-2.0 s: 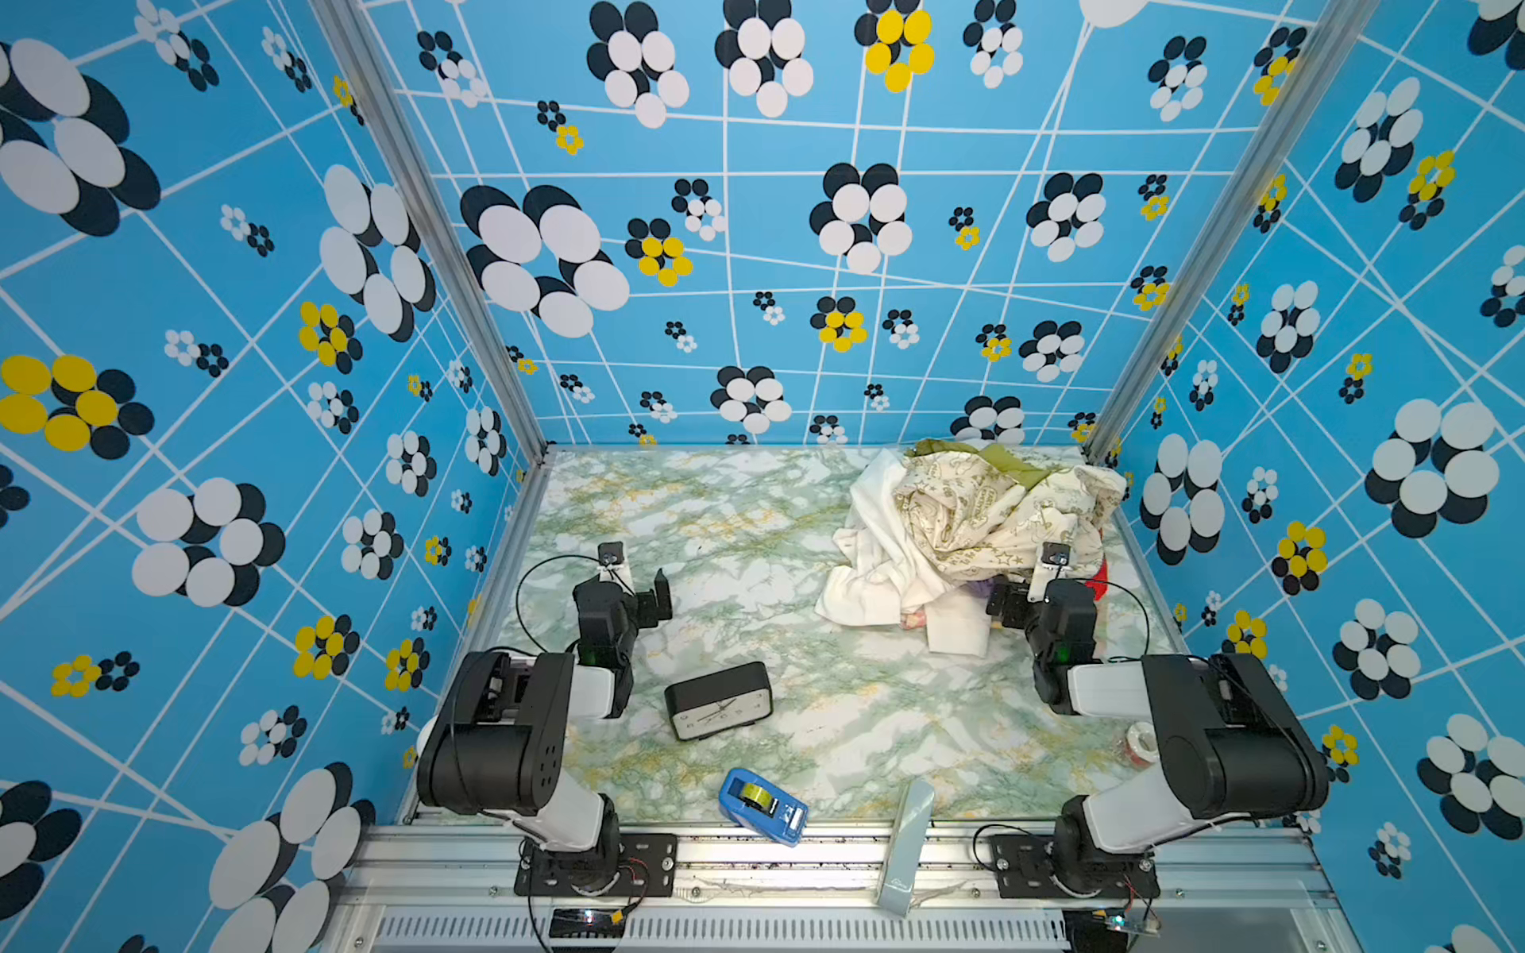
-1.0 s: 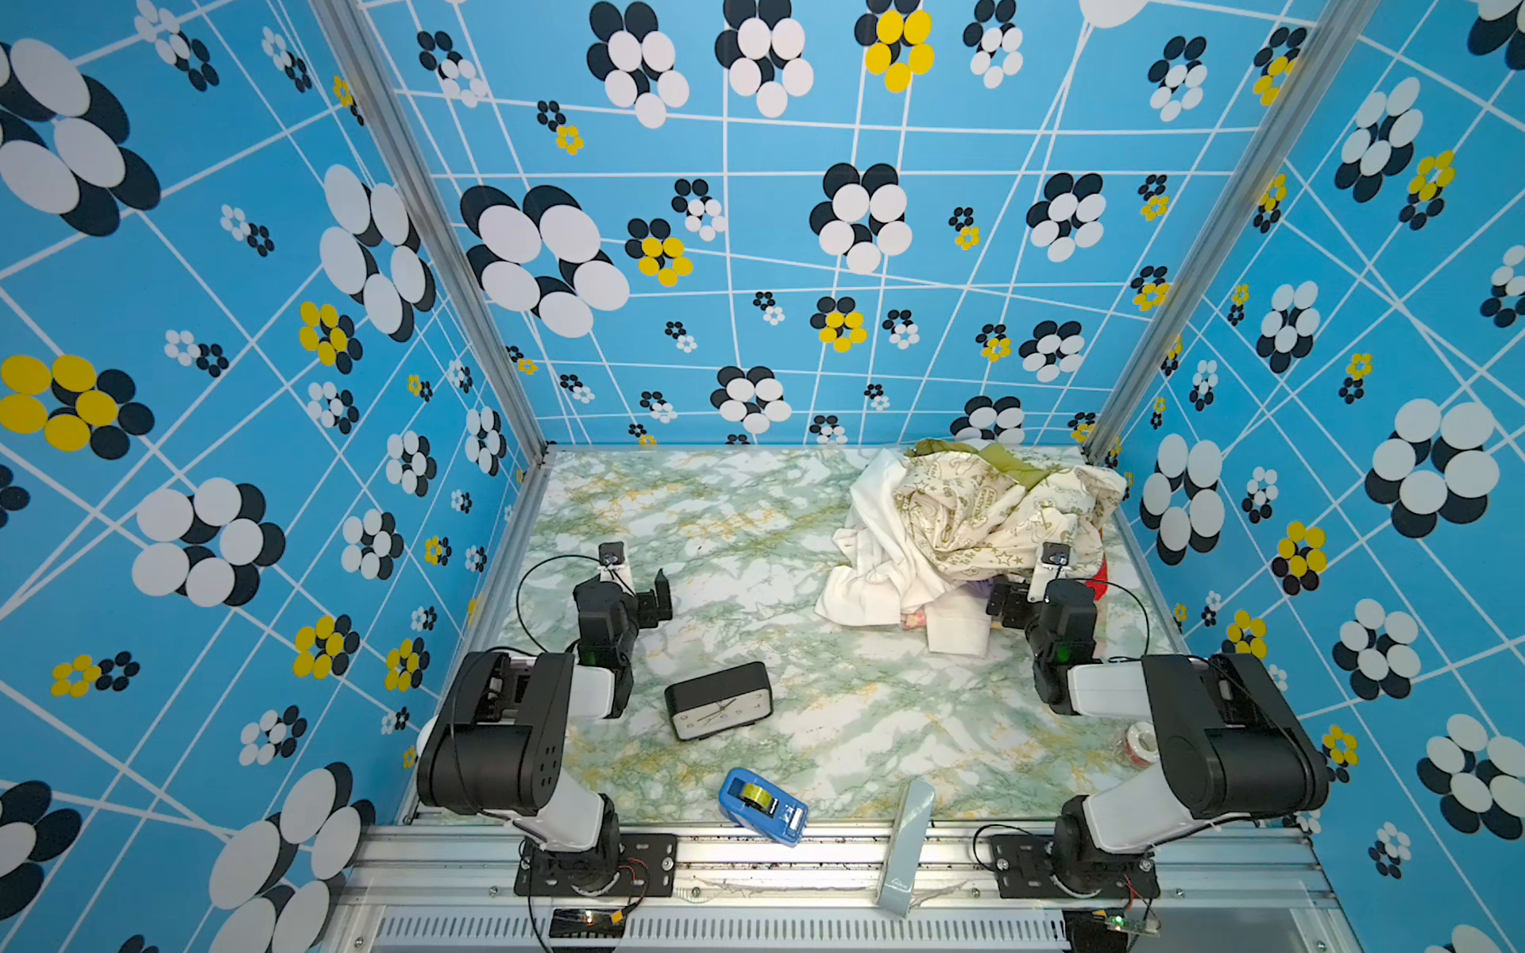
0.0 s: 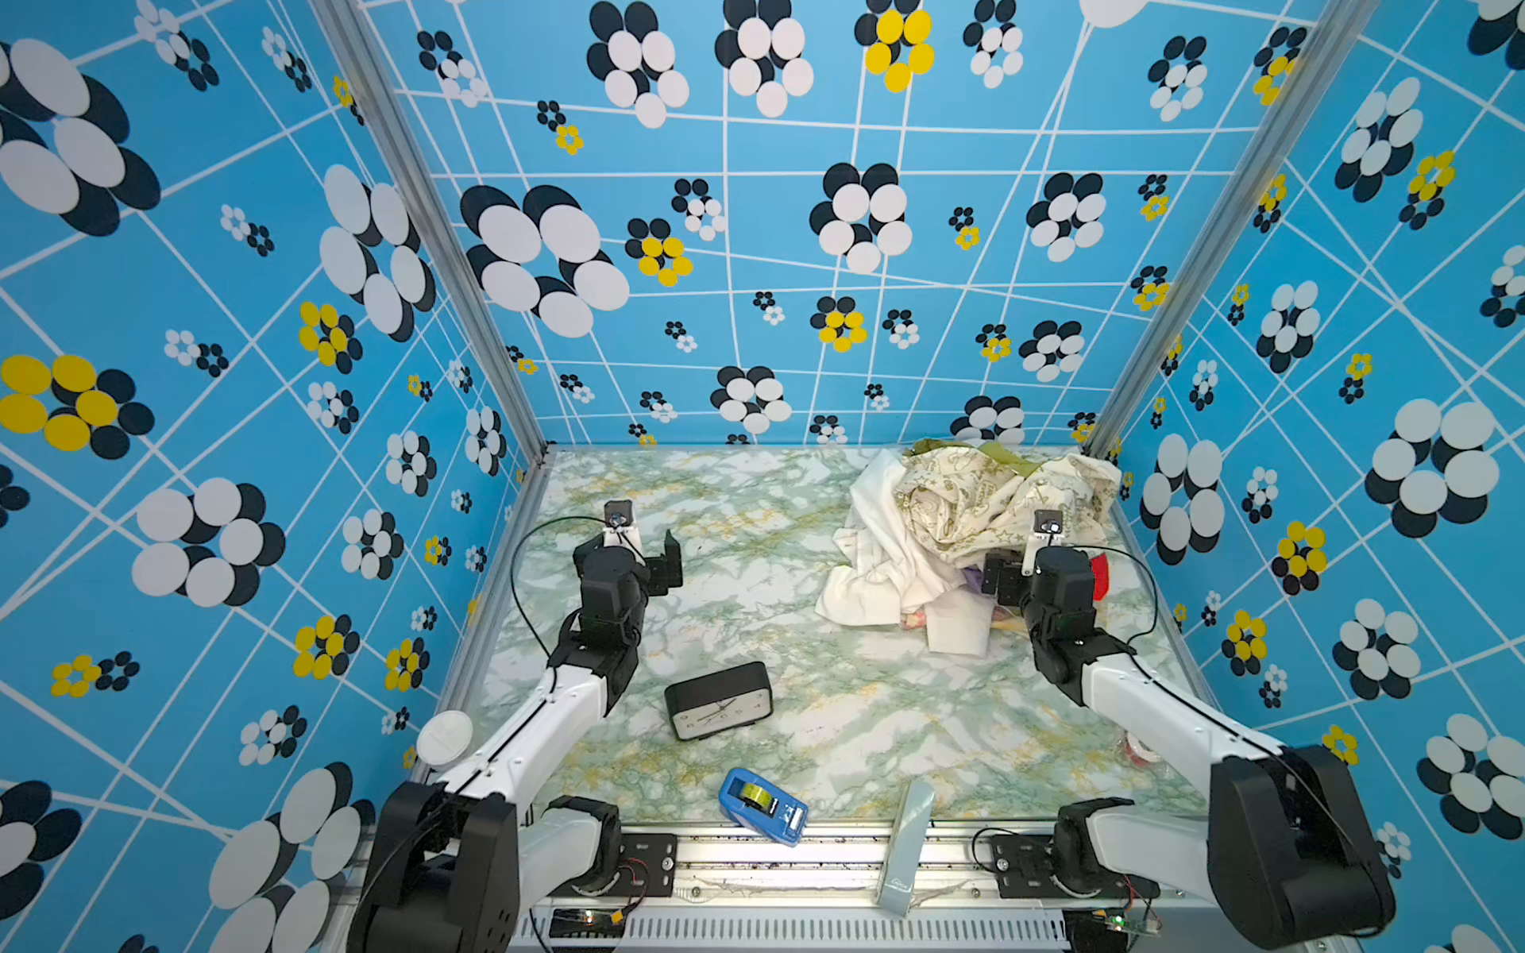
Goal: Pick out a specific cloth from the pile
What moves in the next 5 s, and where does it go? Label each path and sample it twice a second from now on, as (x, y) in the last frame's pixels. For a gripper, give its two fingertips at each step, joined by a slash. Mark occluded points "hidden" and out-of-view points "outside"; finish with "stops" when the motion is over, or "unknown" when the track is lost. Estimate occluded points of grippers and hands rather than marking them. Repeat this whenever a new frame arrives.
cream patterned cloth: (1001, 505) (1000, 520) (1011, 530) stops
robot's left gripper: (604, 536)/(668, 534) (606, 564)/(674, 560) (623, 573)/(689, 569) (624, 573)/(689, 568) (627, 573)/(690, 567) (630, 574)/(693, 569) stops
robot's right gripper: (995, 552)/(1058, 556) (975, 514)/(1041, 515) (917, 493)/(972, 489) (951, 500)/(952, 499) (1009, 500)/(1010, 500) (979, 535)/(1006, 534) (956, 501)/(1006, 498) (864, 525)/(907, 515) (868, 536)/(911, 523) (873, 552)/(914, 538) (901, 545)/(902, 545)

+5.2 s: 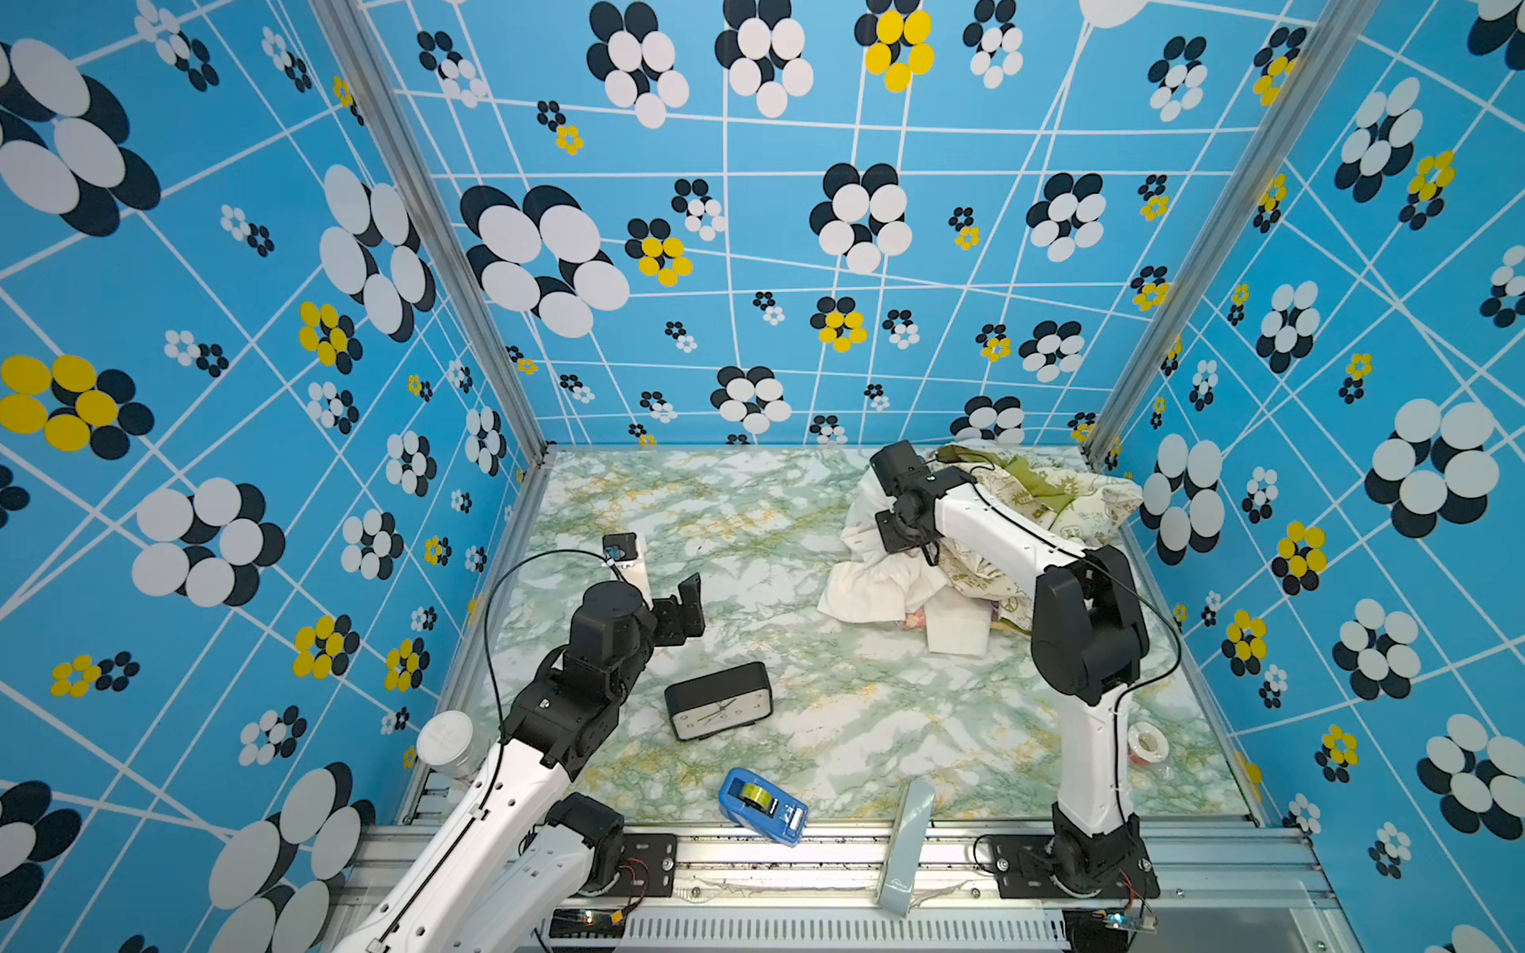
white cloth: (901, 560) (906, 545) (906, 539) (915, 517) (910, 475) (883, 429) (806, 409) (708, 436) (630, 488) (648, 513) (665, 544)
robot's left gripper: (635, 581)/(698, 578) (635, 581)/(698, 578) (634, 580)/(698, 577) (631, 580)/(695, 576) (630, 583)/(694, 580) (625, 582)/(690, 578) (617, 584)/(683, 579) (596, 597)/(665, 590) (583, 617)/(652, 608) stops
robot's right gripper: (907, 534)/(908, 534) (933, 480)/(933, 480) (928, 444)/(929, 444) (928, 405)/(929, 405) (931, 350)/(932, 350) (922, 314)/(923, 314) (849, 269)/(849, 269) (727, 315)/(728, 315) (653, 391)/(653, 391) (661, 420)/(661, 420) (663, 468)/(663, 468)

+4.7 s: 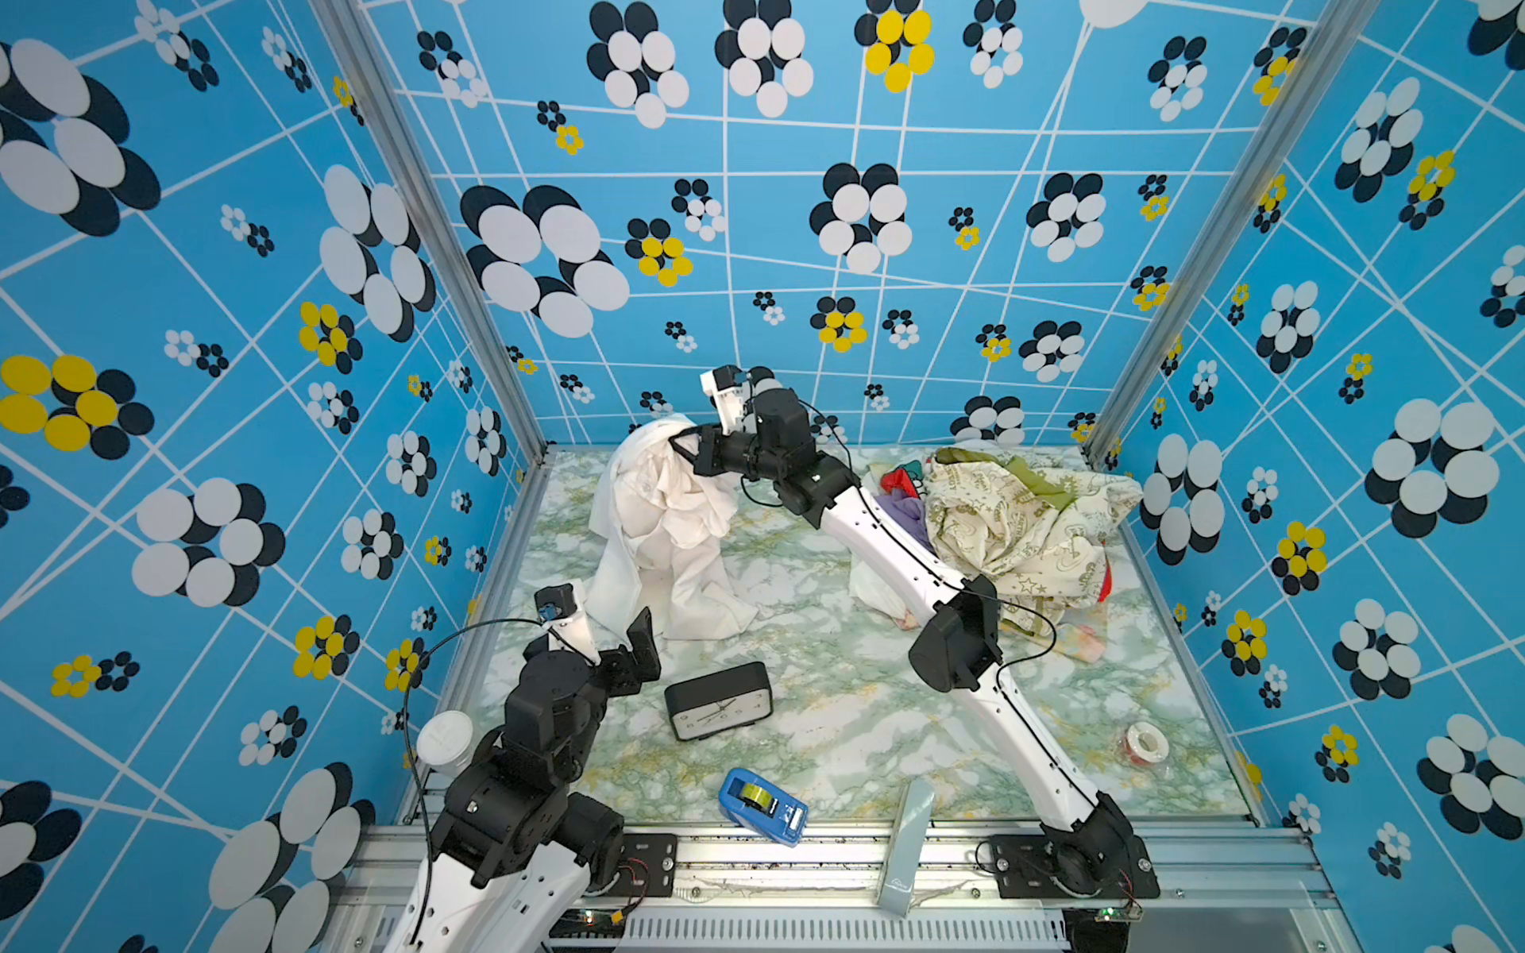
white cloth: (665, 531) (665, 555) (655, 574) (655, 582) (655, 584) (655, 583) (651, 579) (646, 564) (640, 548) stops
robot's left gripper: (578, 621)/(648, 611) (576, 622)/(646, 613) (573, 626)/(644, 616) (571, 628)/(642, 617) (569, 627)/(640, 617) (564, 630)/(635, 619) (558, 630)/(630, 618) (553, 632)/(625, 619) (541, 640)/(614, 624) stops
robot's right gripper: (667, 438)/(667, 438) (665, 502)/(665, 502) (660, 545)/(678, 548) (663, 565)/(692, 568) (654, 524)/(683, 523) (661, 549)/(679, 547) (675, 591)/(697, 589) (669, 581)/(692, 584) (662, 549)/(682, 557) (668, 523)/(691, 534) (669, 514)/(696, 523)

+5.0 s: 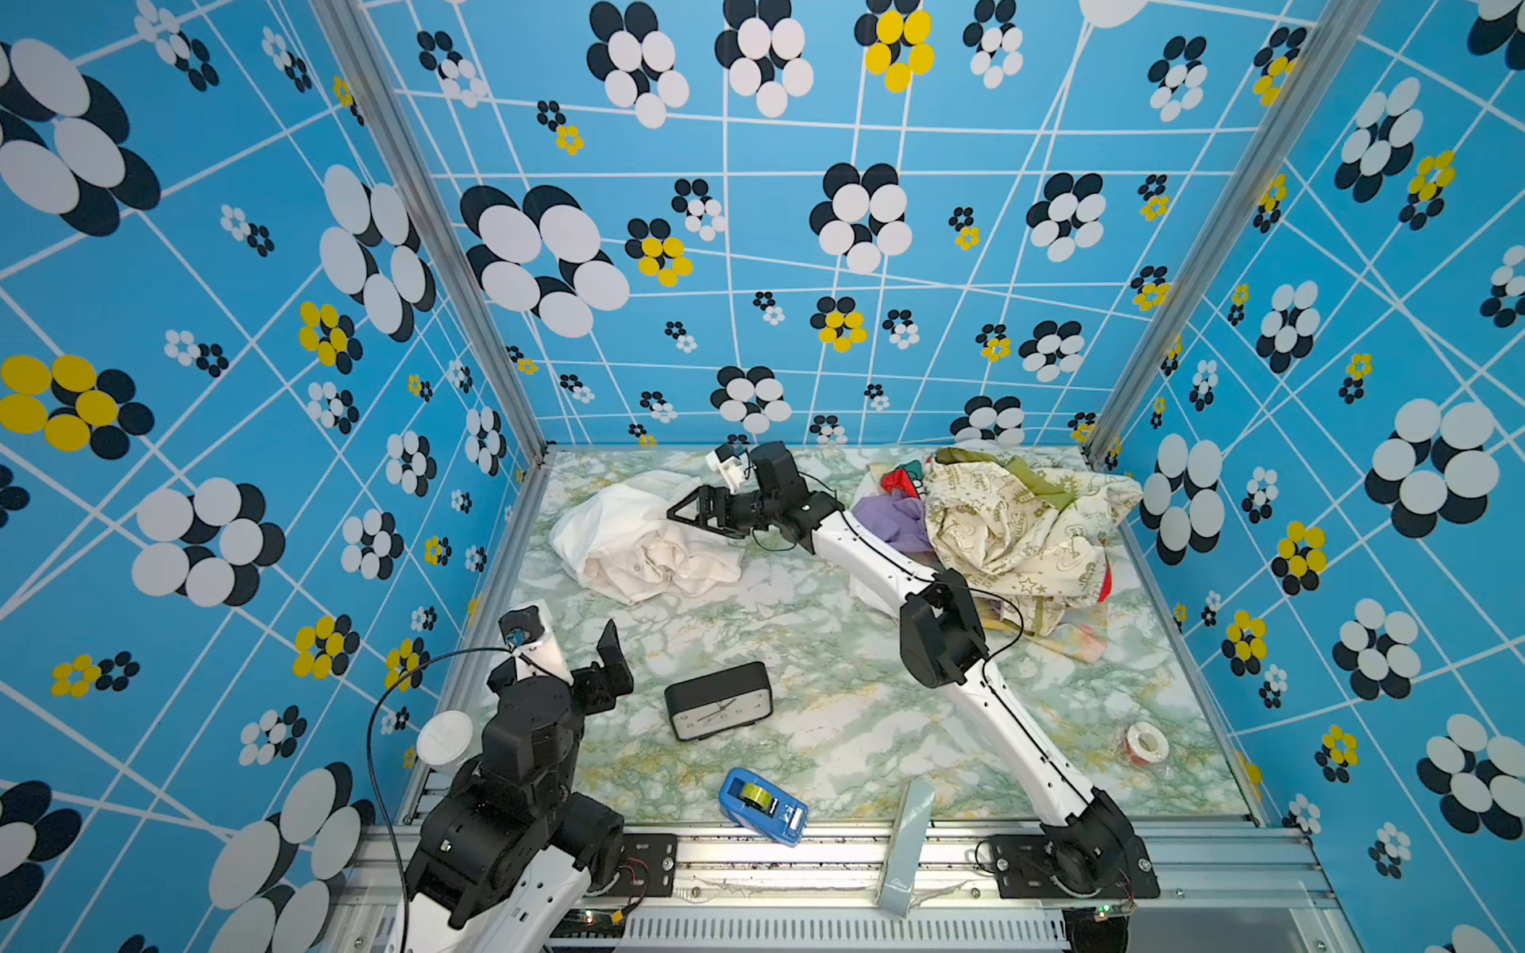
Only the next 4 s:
robot's left gripper: (539, 641)/(613, 624) (535, 638)/(610, 621) (562, 622)/(635, 607) (570, 599)/(636, 583) (591, 587)/(651, 578) (604, 575)/(663, 573) stops
robot's right gripper: (669, 514)/(696, 523) (669, 530)/(706, 528) (796, 540)/(841, 526) (953, 556)/(1014, 552) (1009, 578)/(1070, 589) (1015, 567)/(1074, 580) (1000, 569)/(1057, 578) stops

